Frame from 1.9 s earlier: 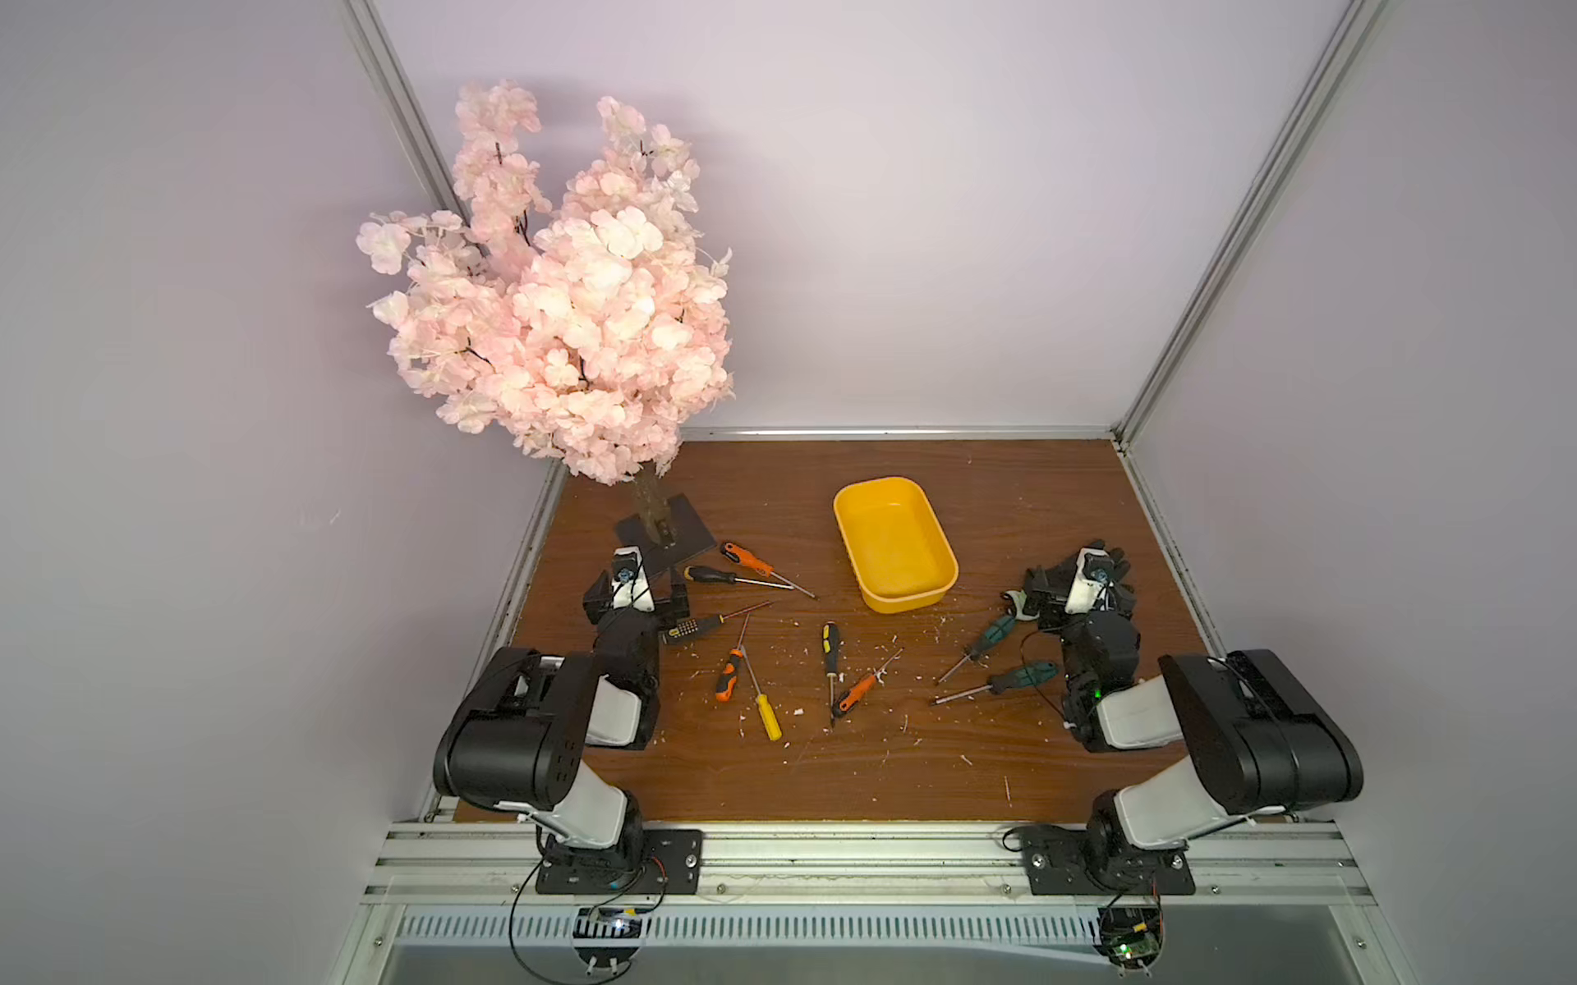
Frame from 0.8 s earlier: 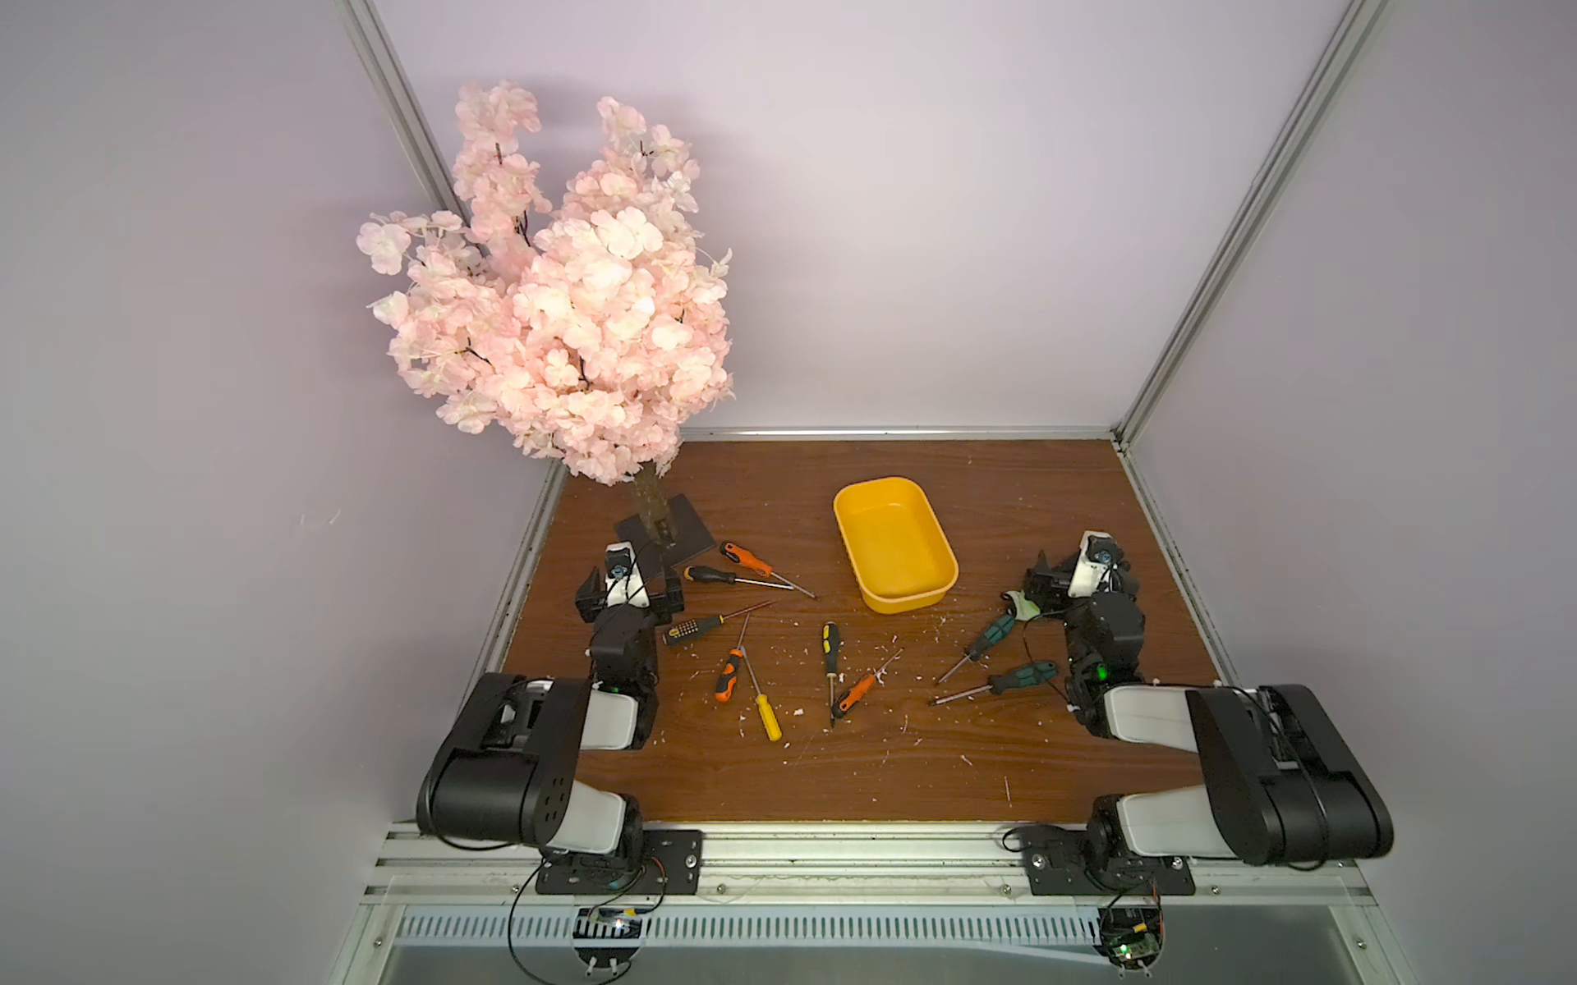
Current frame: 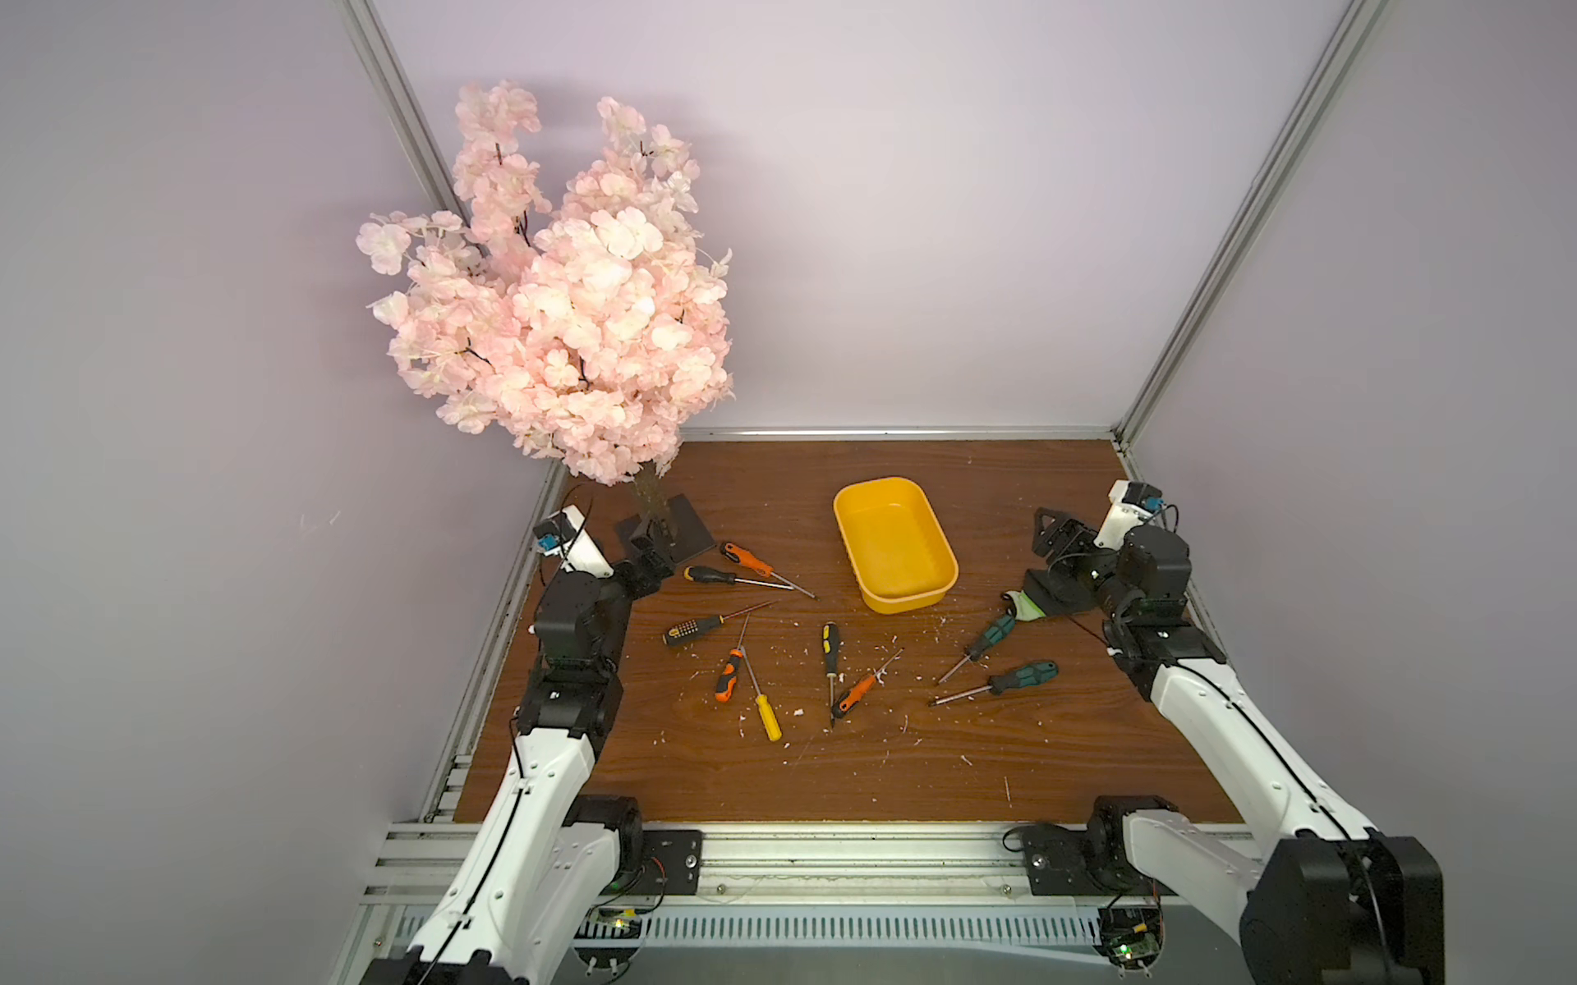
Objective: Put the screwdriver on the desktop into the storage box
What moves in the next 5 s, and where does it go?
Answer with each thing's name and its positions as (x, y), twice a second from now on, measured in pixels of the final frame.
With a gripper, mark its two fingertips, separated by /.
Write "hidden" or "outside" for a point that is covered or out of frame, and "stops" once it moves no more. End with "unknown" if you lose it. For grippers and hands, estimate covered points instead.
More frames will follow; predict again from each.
green-handled screwdriver: (981, 645) (981, 645) (981, 645) (980, 645) (977, 644) (976, 643) (976, 643) (953, 594) (910, 534) (868, 518) (857, 540)
robot's left gripper: (602, 539)/(653, 517) (697, 585)/(736, 578) (758, 606)/(806, 607) (767, 603)/(813, 604) (764, 605)/(809, 605) (762, 606)/(807, 606) (759, 608)/(805, 607) (757, 607)/(803, 605) (743, 609)/(790, 604) (727, 618)/(775, 610) (720, 624)/(767, 614)
robot's right gripper: (1040, 509)/(1078, 527) (1015, 556)/(1050, 573) (983, 594)/(1015, 611) (973, 626)/(1001, 641) (971, 626)/(991, 637) (972, 623)/(985, 633) (971, 621)/(983, 631) (974, 569)/(986, 578) (912, 497)/(924, 502) (856, 497)/(869, 497) (846, 526)/(863, 524)

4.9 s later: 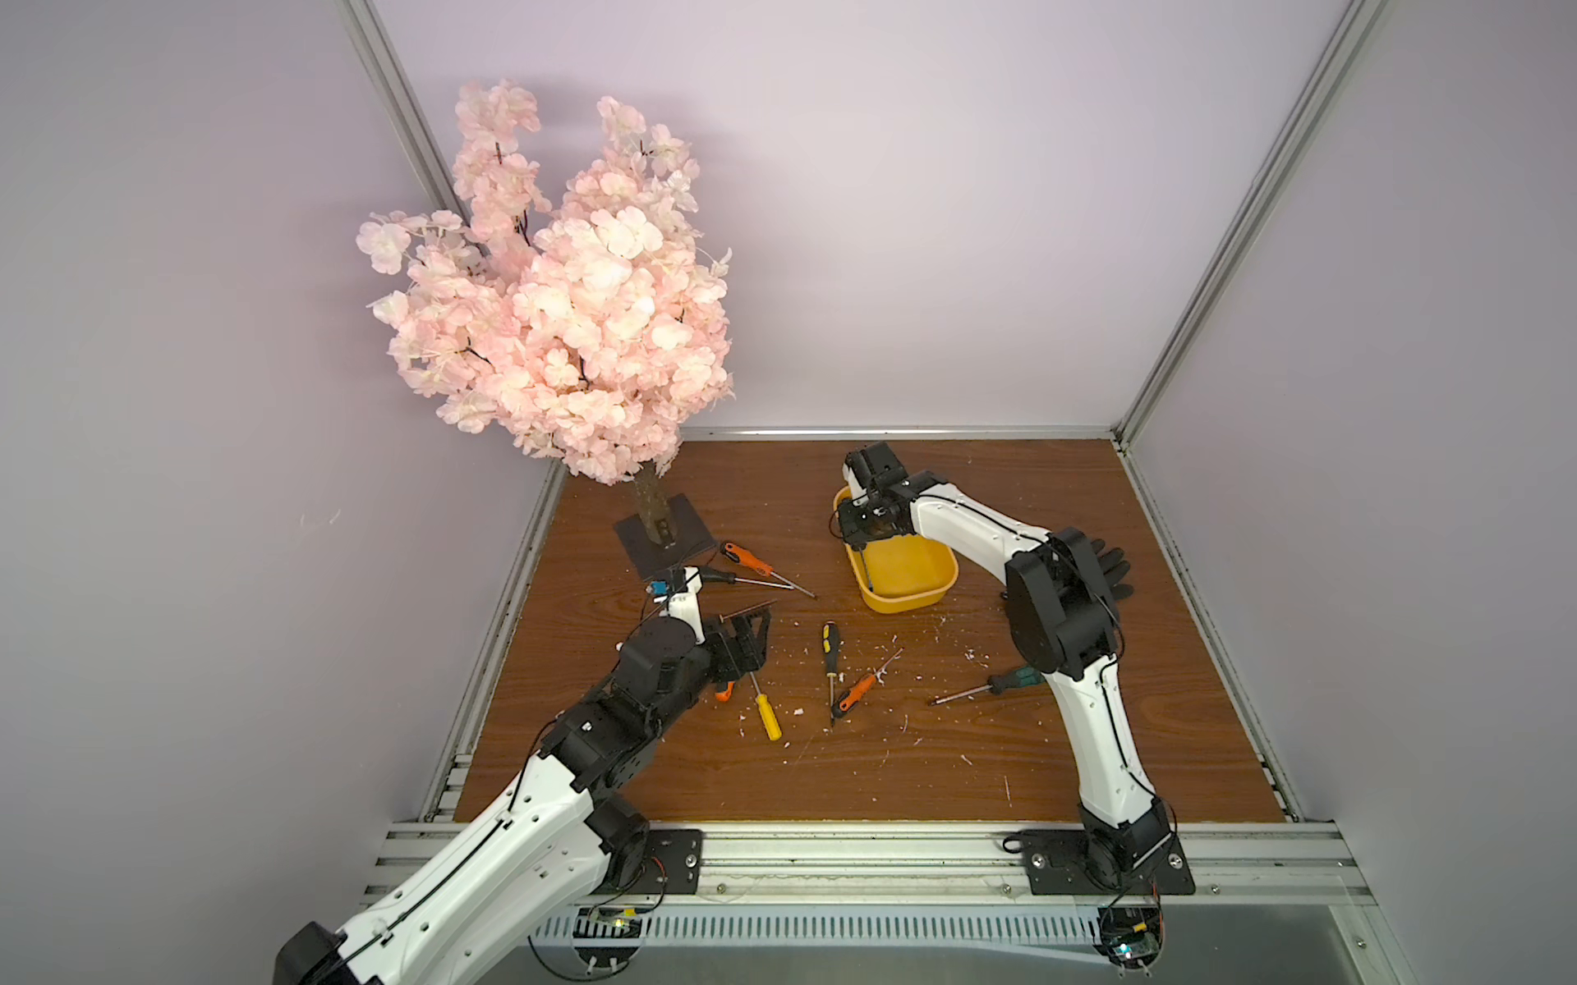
robot's left gripper: (720, 624)/(768, 614) (721, 628)/(768, 617) (733, 629)/(779, 619) (734, 625)/(780, 616) (749, 626)/(796, 621) (814, 609)/(860, 617) (832, 615)/(877, 627) (830, 614)/(876, 627) (823, 617)/(869, 629) stops
robot's right gripper: (848, 526)/(862, 523) (857, 542)/(879, 539) (870, 573)/(888, 569) (846, 581)/(865, 578) (868, 570)/(892, 567) (959, 597)/(987, 605) (997, 657)/(1024, 673) (1003, 665)/(1027, 683) (999, 664)/(1021, 681) (990, 660)/(1006, 673) (995, 654)/(1008, 664)

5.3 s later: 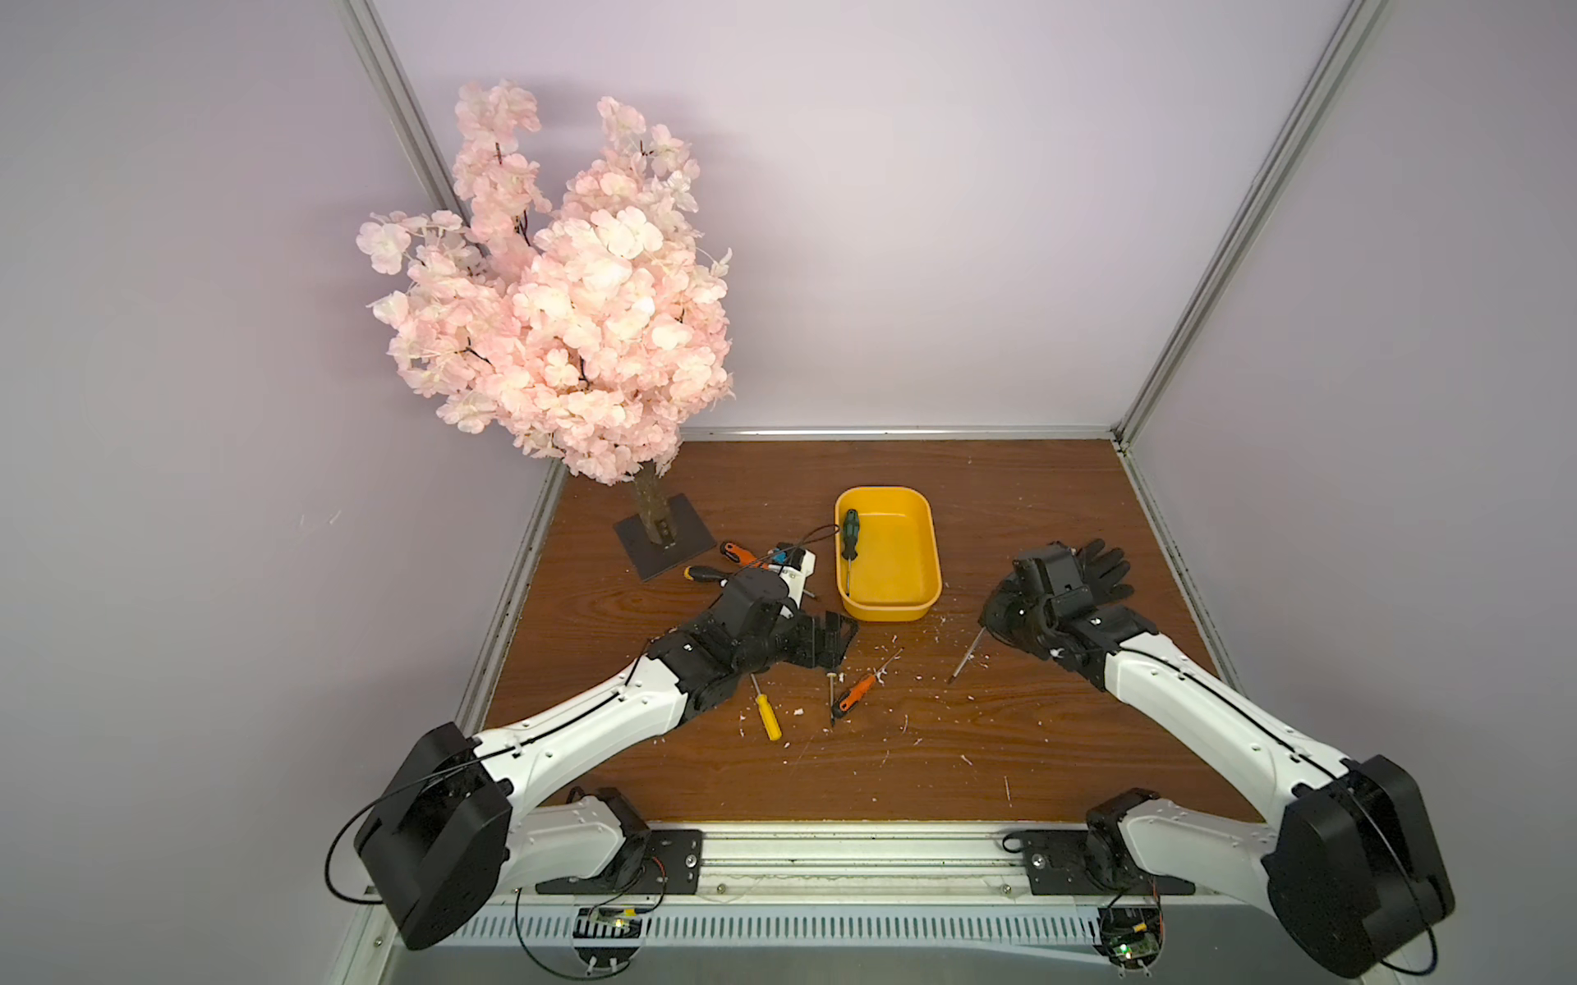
green-handled screwdriver: (988, 628) (959, 552) (912, 525) (885, 521) (874, 529) (868, 536) stops
robot's left gripper: (808, 616)/(855, 624) (784, 604)/(832, 605) (767, 616)/(815, 612) stops
robot's right gripper: (989, 605)/(1002, 613) (955, 537)/(969, 543) (909, 495)/(923, 498) (874, 495)/(887, 496) (864, 513)/(877, 513) (860, 518)/(873, 518) (863, 533)/(876, 533) (863, 534)/(876, 533) (858, 534)/(878, 533) (860, 519)/(880, 519) (883, 538)/(903, 537)

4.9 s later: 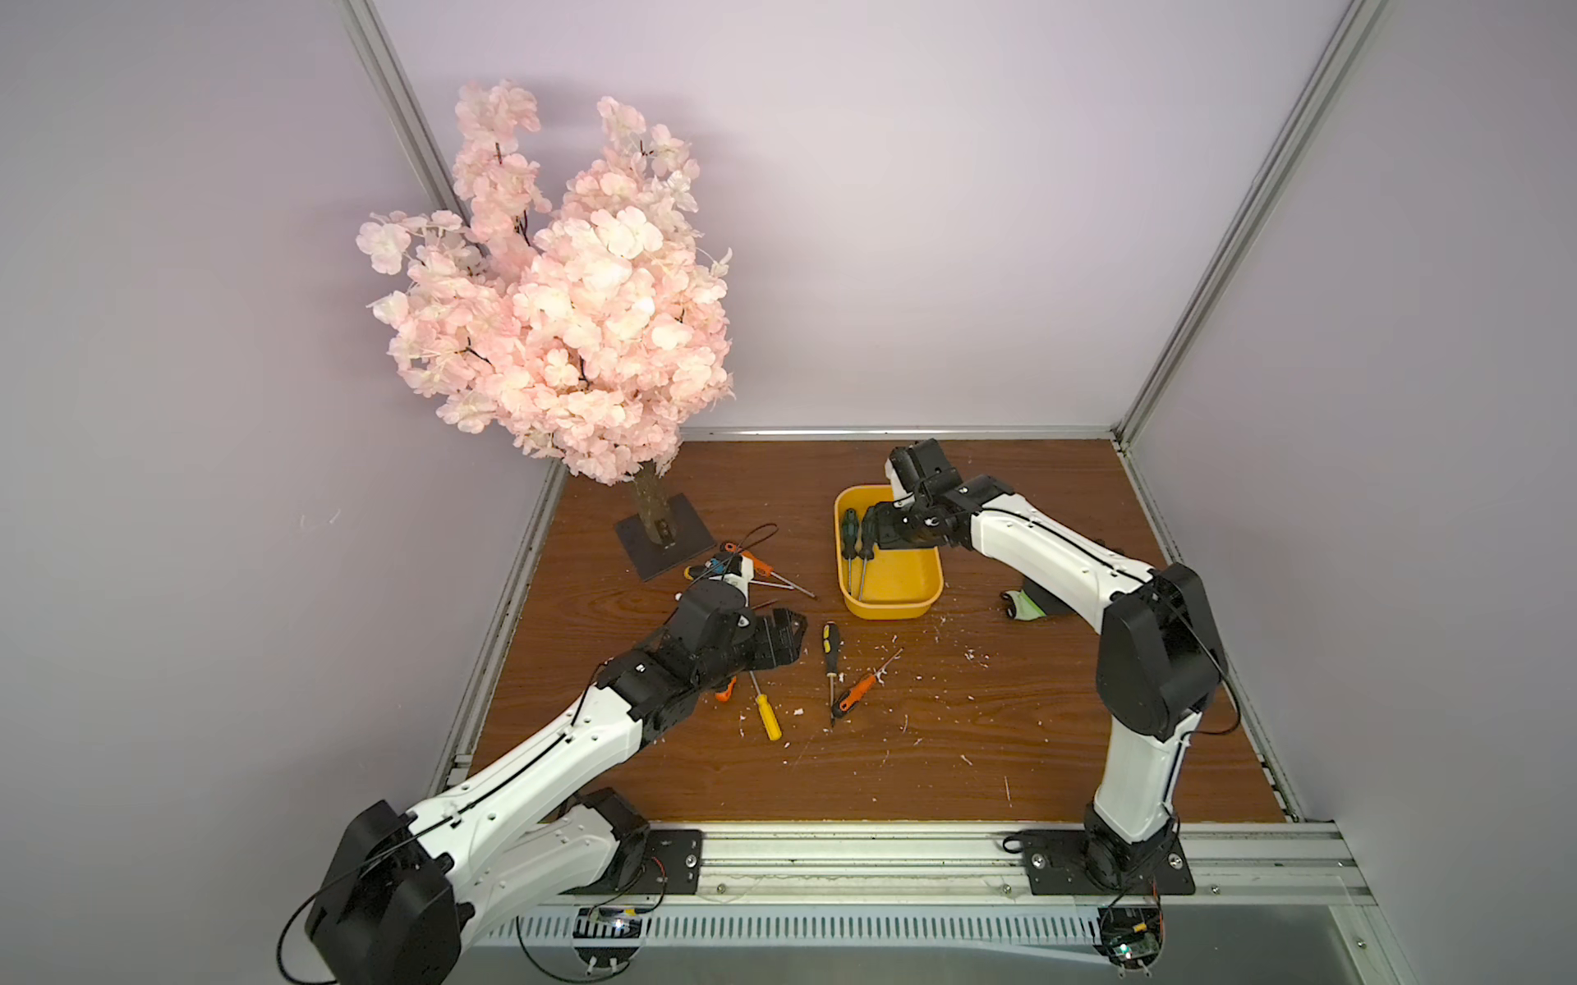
black and yellow screwdriver: (830, 665) (830, 665) (830, 665) (830, 665) (830, 665) (828, 670) (818, 664) (835, 634) (858, 597) (882, 561) (891, 556)
robot's left gripper: (759, 628)/(804, 621) (788, 632)/(829, 628) (806, 638)/(843, 635) (814, 647)/(847, 645) (820, 654)/(844, 653) (828, 655)/(840, 655) (817, 649)/(827, 650) (830, 621)/(839, 621) (863, 581)/(872, 582) (887, 541)/(896, 541) (896, 538)/(904, 539)
robot's right gripper: (876, 530)/(896, 529) (914, 565)/(934, 565) (947, 593)/(967, 595) (963, 597)/(984, 601) (974, 600)/(995, 604) (980, 597)/(1001, 602) (979, 595)/(1000, 599) (976, 596)/(996, 600) (979, 593)/(999, 597) (987, 600)/(1008, 604) (998, 611)/(1018, 615)

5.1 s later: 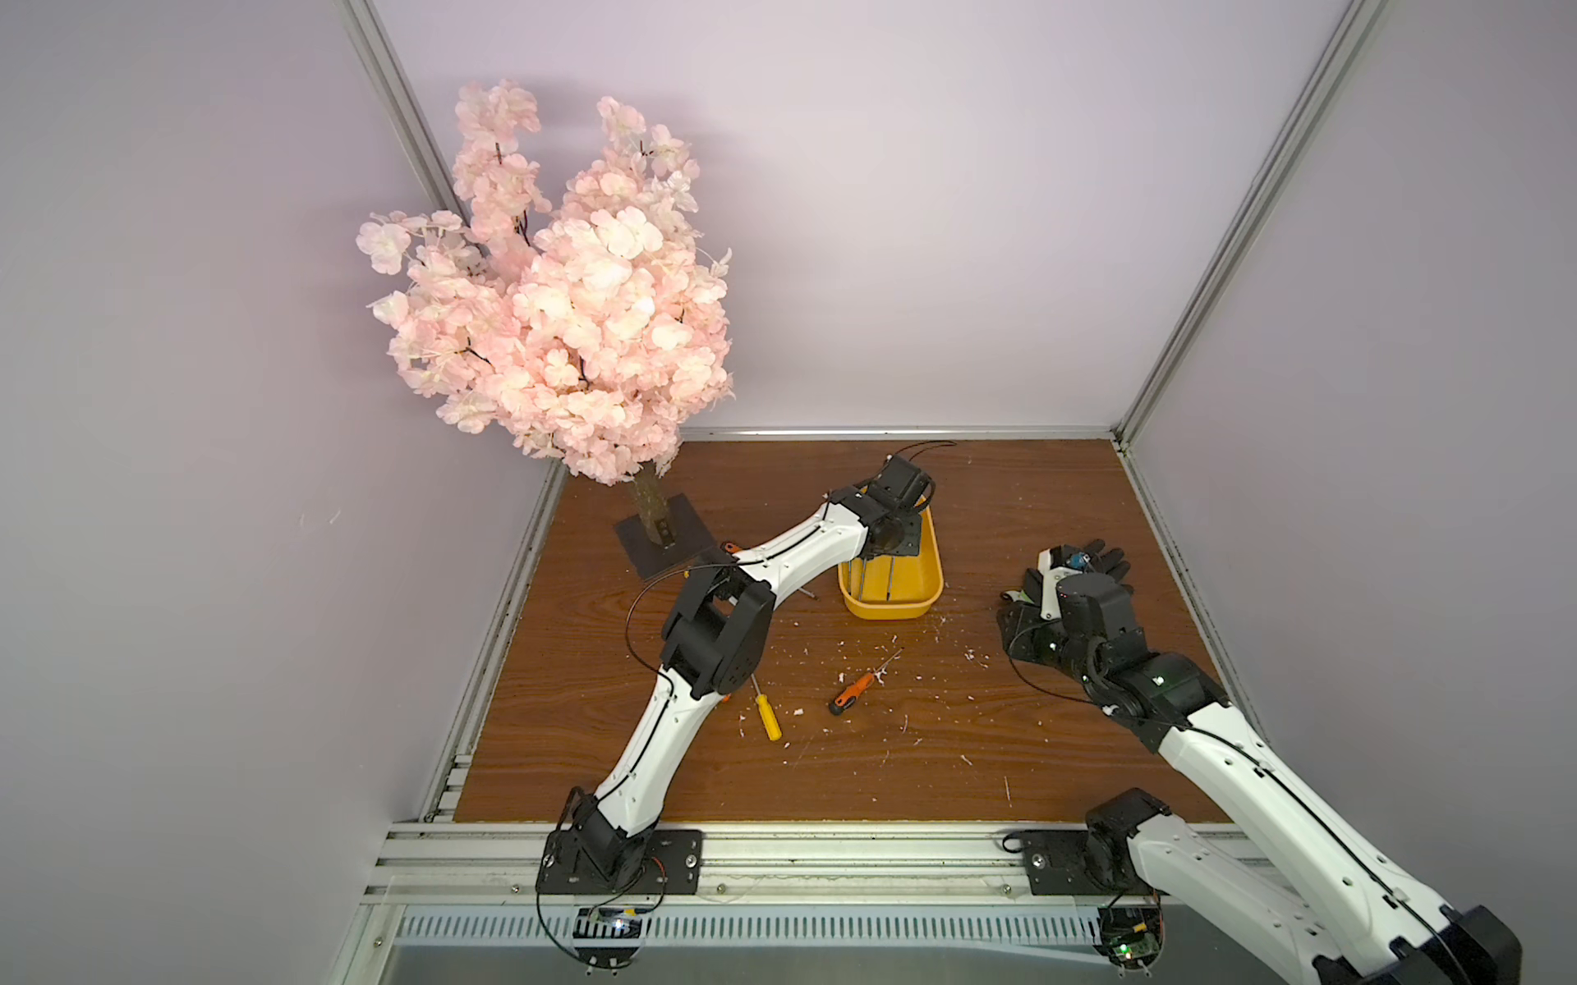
robot's left gripper: (894, 538)/(902, 538) (883, 540)/(896, 541) (880, 534)/(900, 535) (868, 516)/(893, 517) (832, 567)/(863, 568) (798, 601)/(833, 600) (767, 629)/(803, 626) (757, 635)/(794, 631) (795, 666)/(833, 670) (817, 691)/(855, 703) (829, 697)/(860, 710)
robot's right gripper: (999, 612)/(1020, 616) (1004, 615)/(1025, 619) (1004, 615)/(1025, 620) (990, 612)/(1014, 614) (960, 606)/(982, 602) (916, 630)/(934, 615) (893, 661)/(904, 638) (880, 672)/(887, 647) (892, 658)/(903, 635) (911, 648)/(927, 627) (922, 642)/(938, 622)

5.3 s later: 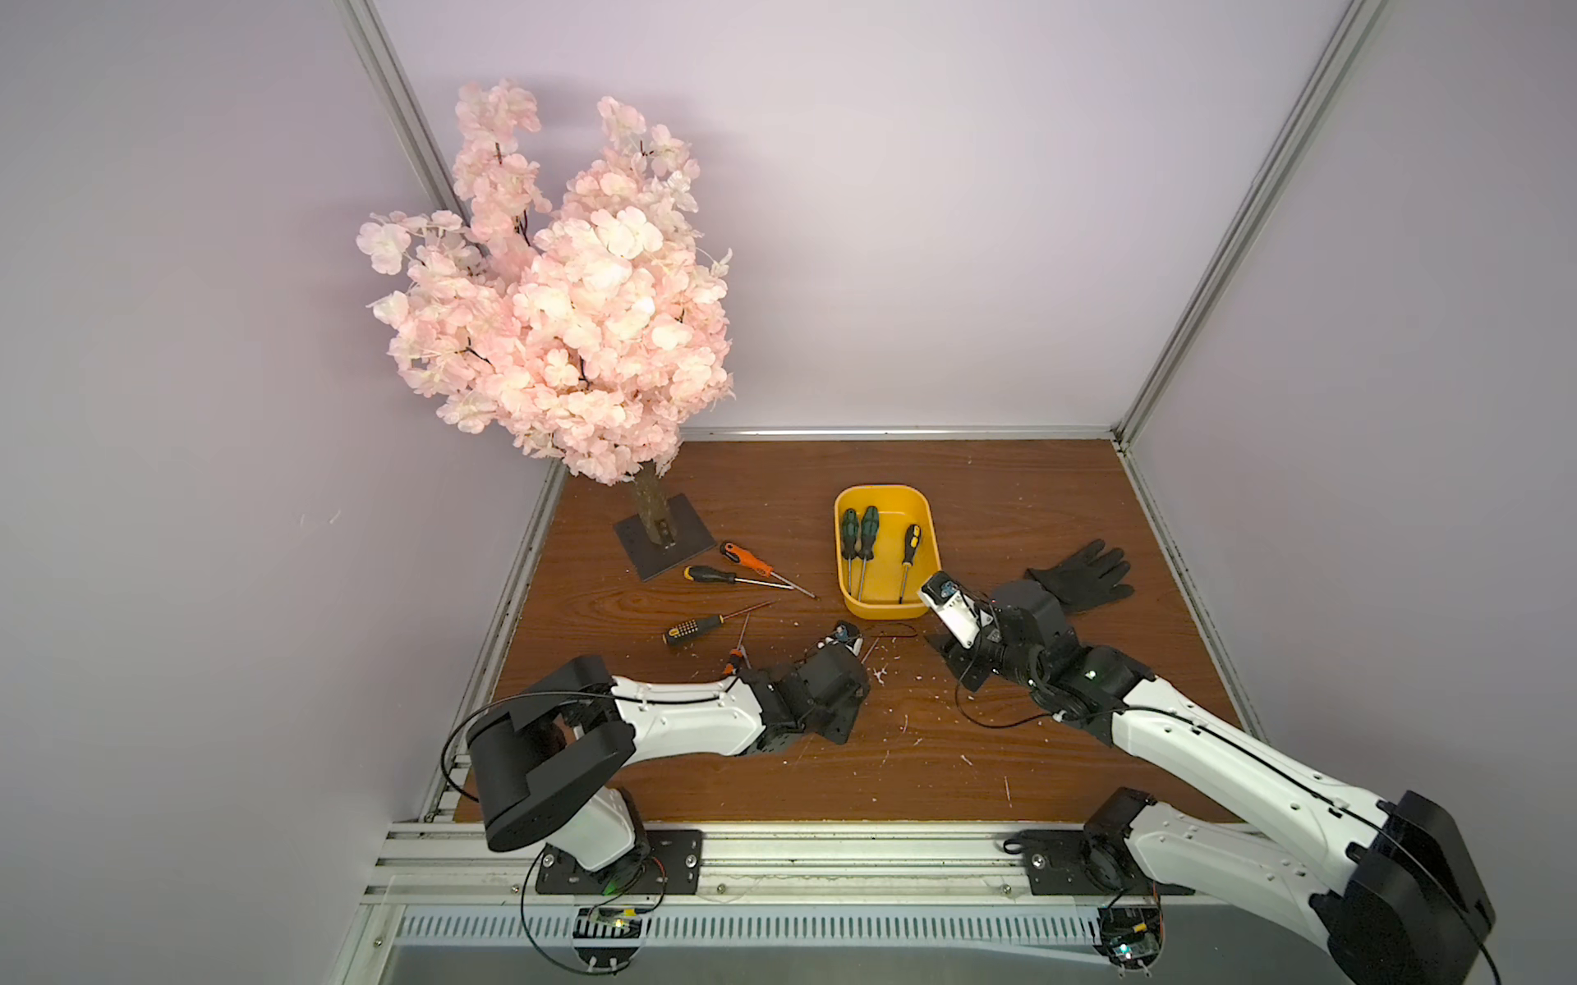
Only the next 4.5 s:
orange-handled screwdriver: (857, 689) (860, 645) (872, 628) (877, 643) (877, 645) hidden hidden hidden (865, 534) (881, 531)
robot's left gripper: (838, 697)/(849, 702) (840, 662)/(852, 668) (852, 644)/(863, 651) (867, 652)/(877, 659) (870, 653)/(880, 660) (871, 655)/(881, 662) (870, 654)/(880, 661) (817, 601)/(859, 621) (768, 605)/(814, 615) (772, 615)/(816, 621)
robot's right gripper: (927, 635)/(945, 616) (940, 615)/(960, 597) (929, 617)/(945, 589) (896, 644)/(903, 609) (892, 656)/(895, 623) (887, 651)/(889, 626) (887, 651)/(887, 636) (883, 638)/(885, 625) (856, 554)/(865, 547) (876, 536)/(885, 535)

